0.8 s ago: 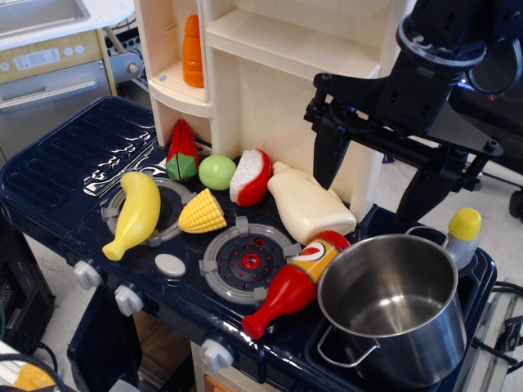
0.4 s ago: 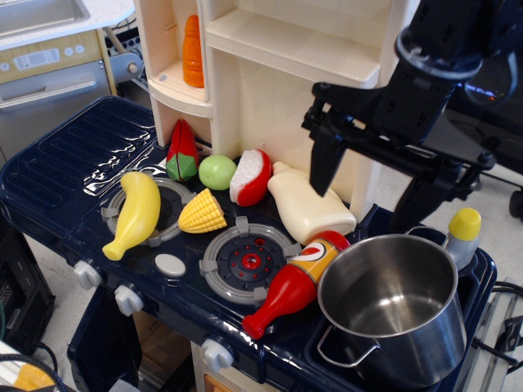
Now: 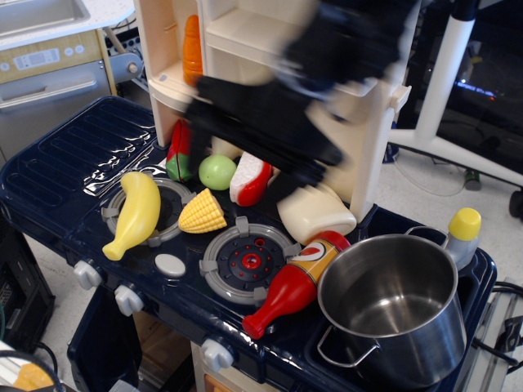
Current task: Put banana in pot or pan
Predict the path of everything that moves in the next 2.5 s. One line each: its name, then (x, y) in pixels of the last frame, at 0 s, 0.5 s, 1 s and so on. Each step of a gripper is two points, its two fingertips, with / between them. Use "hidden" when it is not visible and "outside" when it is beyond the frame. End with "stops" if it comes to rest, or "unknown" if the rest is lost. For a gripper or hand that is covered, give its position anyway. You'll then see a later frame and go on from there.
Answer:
yellow toy banana: (137, 214) (137, 214) (136, 214) (132, 215) (136, 203) (151, 173)
black robot gripper: (193, 173)/(271, 204) (142, 180)/(212, 207) (110, 191)/(172, 215) (105, 208)/(160, 229) (110, 206)/(160, 225) (133, 176)/(179, 196)

